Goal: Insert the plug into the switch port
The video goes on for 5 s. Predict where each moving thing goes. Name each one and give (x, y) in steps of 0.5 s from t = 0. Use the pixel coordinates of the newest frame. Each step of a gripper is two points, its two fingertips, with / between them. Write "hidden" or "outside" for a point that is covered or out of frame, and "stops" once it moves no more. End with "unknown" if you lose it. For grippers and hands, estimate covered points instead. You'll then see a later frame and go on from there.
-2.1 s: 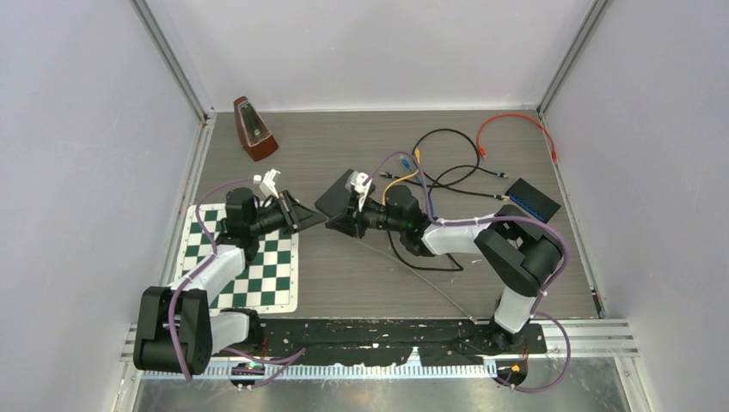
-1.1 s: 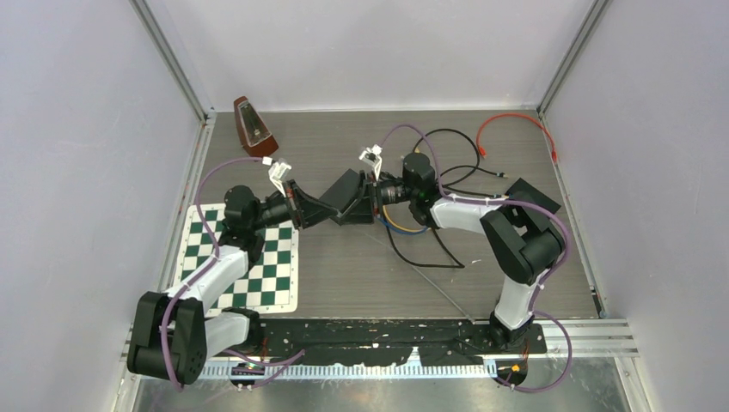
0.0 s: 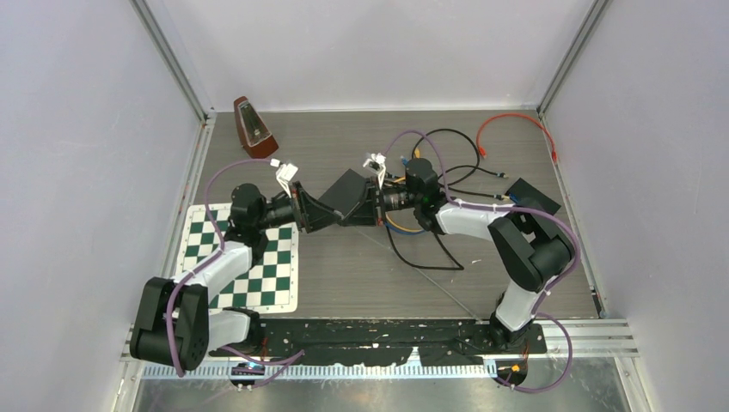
grey ethernet cable: (408, 265) (424, 264) (444, 260) stops
robot's left gripper: (337, 212)/(340, 217) (305, 195)/(328, 195) (303, 196)/(326, 190) (314, 191)/(332, 184) (321, 193)/(334, 187) (324, 193)/(334, 188) stops
robot's right gripper: (344, 221)/(344, 220) (364, 212)/(365, 211) (367, 219)/(368, 218) (366, 225)/(367, 224) (360, 222)/(361, 221) stops

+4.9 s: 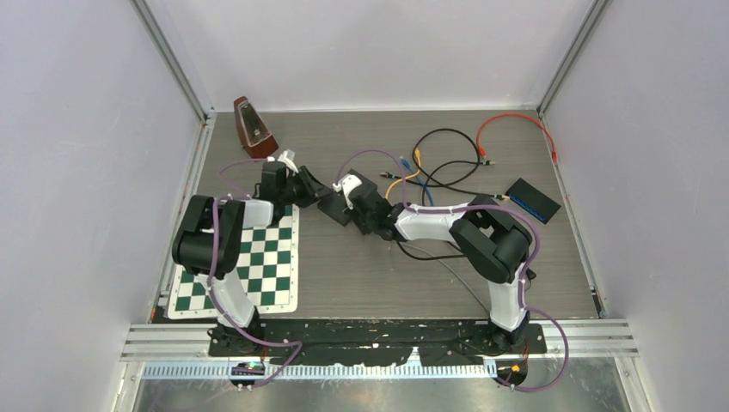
dark grey network switch: (346, 197) (347, 194) (342, 191) (330, 190) (325, 188) (328, 187) (330, 187) (330, 187) (330, 187) (342, 158) (343, 155)
grey ethernet cable: (441, 263) (439, 262) (431, 260) (420, 256) (414, 252) (414, 251) (414, 251) (413, 250) (413, 250) (383, 241) (375, 242)
blue ethernet cable: (410, 205) (410, 205) (407, 204) (400, 203) (395, 202) (395, 201) (394, 201) (394, 200) (394, 200) (388, 194) (387, 193)
kinked black cable: (433, 214) (433, 218) (430, 220) (425, 216) (422, 215) (422, 215) (422, 214) (421, 214) (421, 214) (412, 205) (411, 204)
robot's left gripper: (328, 197)/(334, 193) (330, 191)/(334, 187) (324, 188)/(330, 185) (315, 189)/(323, 183) (303, 196)/(322, 182) (290, 183)/(320, 182) (287, 217)/(318, 219) (314, 238)/(332, 229) (328, 216)/(337, 208) (328, 176)/(335, 169) (329, 160)/(344, 153)
robot's right gripper: (358, 219)/(360, 218) (357, 218)/(358, 217) (353, 216)/(355, 214) (336, 204)/(342, 198) (329, 184)/(344, 169) (384, 187)/(405, 182) (424, 238)/(446, 236) (433, 235)/(455, 236) (437, 237)/(459, 238) (438, 232)/(461, 233) (460, 204)/(495, 205)

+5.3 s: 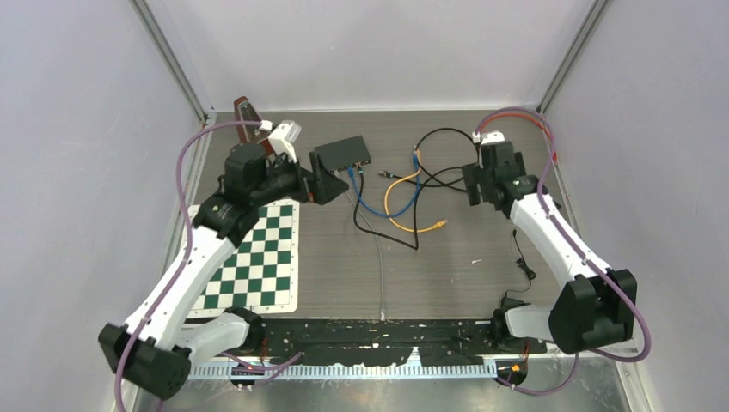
black switch with blue ports: (532, 200) (532, 200) (532, 200) (532, 200) (532, 200) (532, 200) (536, 196) (531, 188) (501, 203) (469, 230) (465, 241)
robot's left gripper: (322, 179)/(347, 184) (302, 221)/(331, 236) (303, 225)/(332, 244) (301, 225)/(330, 243) (299, 223)/(328, 242) (297, 221)/(327, 240) (291, 219)/(322, 237) (284, 216)/(318, 232) (277, 214)/(312, 228) (270, 214)/(306, 227) (269, 213)/(305, 226)
robot's right gripper: (481, 195)/(514, 188) (512, 186)/(541, 173) (519, 203)/(543, 191) (527, 202)/(549, 189) (523, 204)/(543, 191) (520, 208)/(541, 196) (524, 204)/(540, 195) (528, 178)/(551, 171) (481, 204)/(504, 196) (457, 236)/(475, 223) (459, 244)/(473, 227)

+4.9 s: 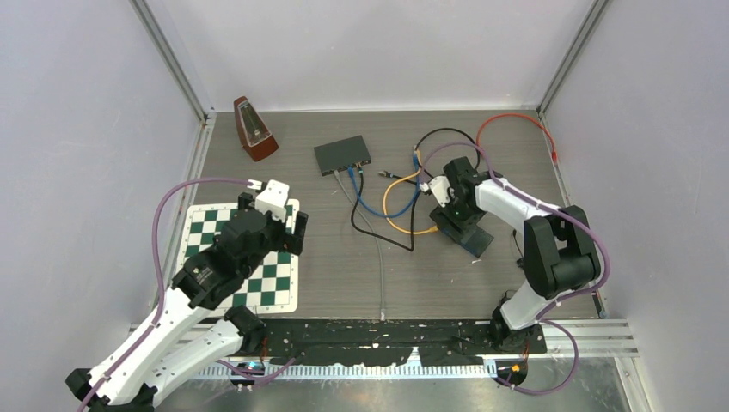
black switch with blue ports: (467, 233) (459, 258) stops
yellow ethernet cable: (407, 197) (407, 197) (407, 197) (407, 197) (407, 197) (407, 197) (405, 196) (400, 171) (398, 137) (407, 122) (414, 111)
kinked black cable: (409, 206) (409, 206) (409, 206) (409, 206) (409, 206) (409, 206) (409, 205) (409, 195) (410, 186) (413, 191) (416, 196)
robot's left gripper: (269, 213)/(305, 226) (268, 214)/(304, 227) (263, 216)/(300, 229) (261, 224)/(297, 237) (266, 231)/(300, 246) stops
robot's right gripper: (457, 240)/(471, 224) (452, 265)/(462, 246) (448, 264)/(459, 237) (419, 226)/(440, 207) (377, 177)/(399, 185) (387, 168)/(404, 183) (393, 177)/(399, 182) (397, 151)/(397, 152) (383, 111)/(383, 111) (410, 100)/(410, 100) (415, 97)/(415, 98)

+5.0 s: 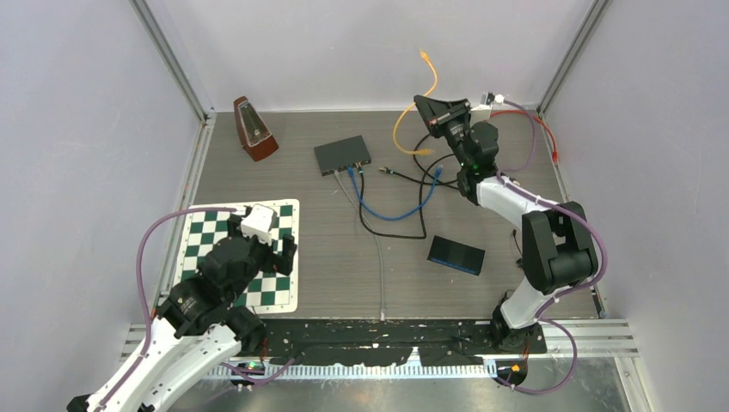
yellow ethernet cable: (415, 109) (403, 130) (392, 190) (396, 201) (398, 207) (396, 208) (392, 209) (341, 206) (340, 230) (339, 239) (340, 243)
robot's left gripper: (262, 232)/(296, 244) (276, 209)/(308, 215) (308, 175)/(329, 170) (340, 168)/(356, 156) (353, 165)/(363, 151) (358, 169)/(365, 157) (362, 165)/(363, 165) (359, 176)/(359, 177) (363, 212)/(363, 213) (362, 225)/(362, 226) (362, 229)/(362, 230)
robot's right gripper: (416, 99)/(416, 99) (395, 135)/(396, 135) (387, 200)/(387, 200) (384, 211)/(385, 211) (380, 217)/(380, 217) (379, 218)/(379, 218) (379, 226)/(383, 224) (397, 193)/(419, 176) (383, 206)/(389, 182) (378, 215)/(378, 192) (369, 221)/(369, 214)

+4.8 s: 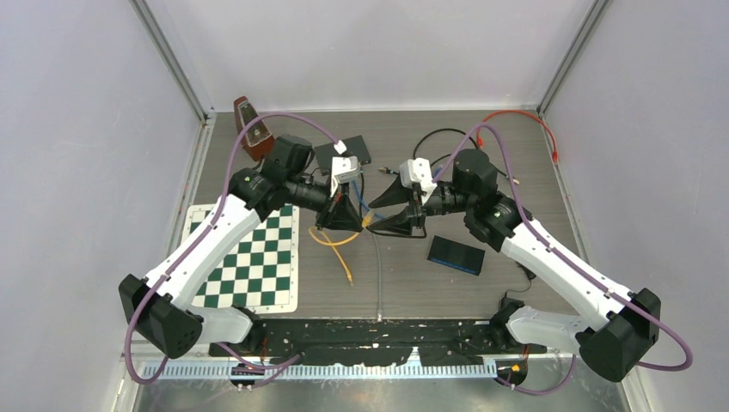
black switch with blue ports: (457, 255) (457, 255) (457, 255) (457, 255) (457, 255) (457, 255) (457, 255) (457, 255) (452, 256) (437, 258) (423, 259)
yellow ethernet cable: (339, 242) (341, 244) (342, 244) (343, 243) (343, 242) (343, 241) (337, 241) (331, 250) (334, 264) (339, 278) (344, 286)
robot's left gripper: (363, 227)/(363, 228) (362, 225)/(362, 232) (360, 218)/(361, 235) (367, 213)/(368, 228) (370, 218)/(370, 226) (373, 224)/(373, 226) (364, 212)/(365, 213) (362, 231)/(364, 232) (367, 260)/(369, 261) (377, 269)/(379, 270) (386, 280)/(388, 281)
robot's right gripper: (371, 225)/(369, 205) (370, 220)/(369, 219) (371, 222)/(371, 221) (371, 219)/(371, 217) (372, 217)/(372, 216) (377, 220)/(378, 218) (393, 210)/(406, 195) (451, 223)/(482, 229) (462, 239)/(490, 247) (446, 245)/(464, 254) (431, 258)/(446, 267)

